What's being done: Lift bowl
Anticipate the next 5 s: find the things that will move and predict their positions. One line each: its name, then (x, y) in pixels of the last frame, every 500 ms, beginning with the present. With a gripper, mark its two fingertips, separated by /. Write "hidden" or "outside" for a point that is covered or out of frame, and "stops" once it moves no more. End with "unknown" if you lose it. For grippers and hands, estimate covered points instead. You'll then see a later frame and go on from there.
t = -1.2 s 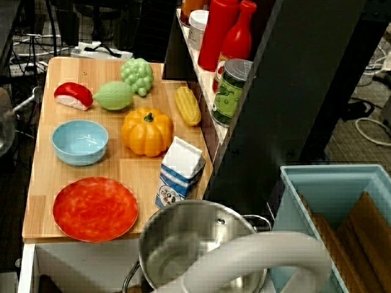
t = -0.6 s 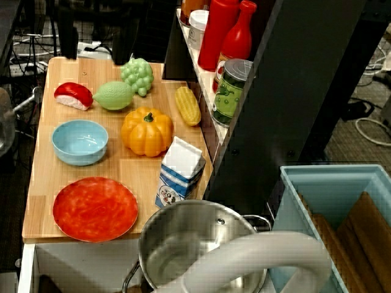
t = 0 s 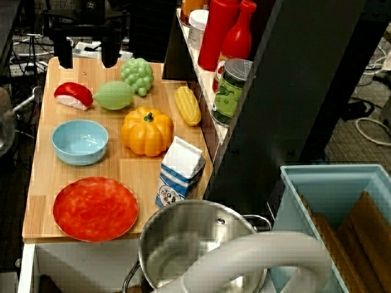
light blue bowl: (80, 142) (80, 142) (80, 142) (80, 142) (80, 142) (80, 142) (80, 142) (78, 140) (63, 142) (66, 135) (73, 113)
black robot gripper: (67, 68)/(109, 67) (74, 84)/(104, 76) (81, 100)/(99, 85) (80, 116)/(91, 97) (75, 122)/(86, 100) (75, 127)/(86, 104) (76, 134)/(86, 110) (74, 140)/(83, 118) (73, 139)/(79, 129) (80, 130)/(86, 121) (89, 109)/(95, 101)

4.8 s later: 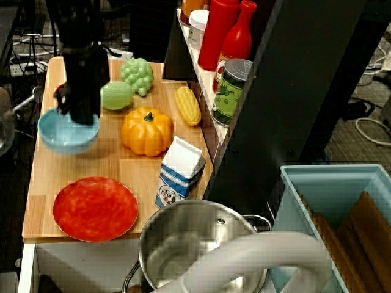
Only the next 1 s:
light blue bowl: (68, 131) (73, 85) (74, 36)
black robot gripper: (84, 125)/(90, 117) (91, 83)/(97, 75) (93, 34)/(100, 27)

